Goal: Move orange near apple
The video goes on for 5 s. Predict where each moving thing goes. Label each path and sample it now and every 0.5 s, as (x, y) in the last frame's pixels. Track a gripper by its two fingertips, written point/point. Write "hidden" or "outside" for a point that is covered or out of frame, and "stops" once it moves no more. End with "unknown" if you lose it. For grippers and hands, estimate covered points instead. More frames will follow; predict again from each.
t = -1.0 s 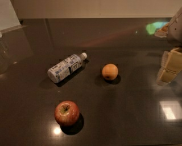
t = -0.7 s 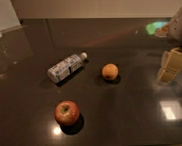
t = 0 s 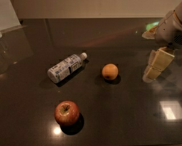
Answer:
orange: (110, 72) (110, 72) (110, 72) (110, 72) (110, 72) (110, 72) (110, 73) (112, 75) (109, 81) (104, 90) (101, 99)
robot gripper: (143, 36)/(146, 81) (129, 40)/(132, 83) (116, 45)/(117, 85) (112, 49)/(113, 87) (110, 52)/(111, 88) (108, 62)/(109, 83) (107, 66)/(108, 82) (108, 67)/(110, 84) (105, 72)/(109, 92) (99, 80)/(104, 102) (95, 89)/(101, 111)

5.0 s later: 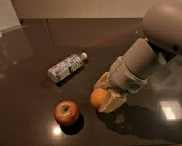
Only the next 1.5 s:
orange: (101, 99) (99, 101) (97, 104) (95, 106)
robot gripper: (95, 89)/(101, 111) (93, 91)/(99, 114) (90, 94)/(97, 116) (89, 95)/(95, 118)

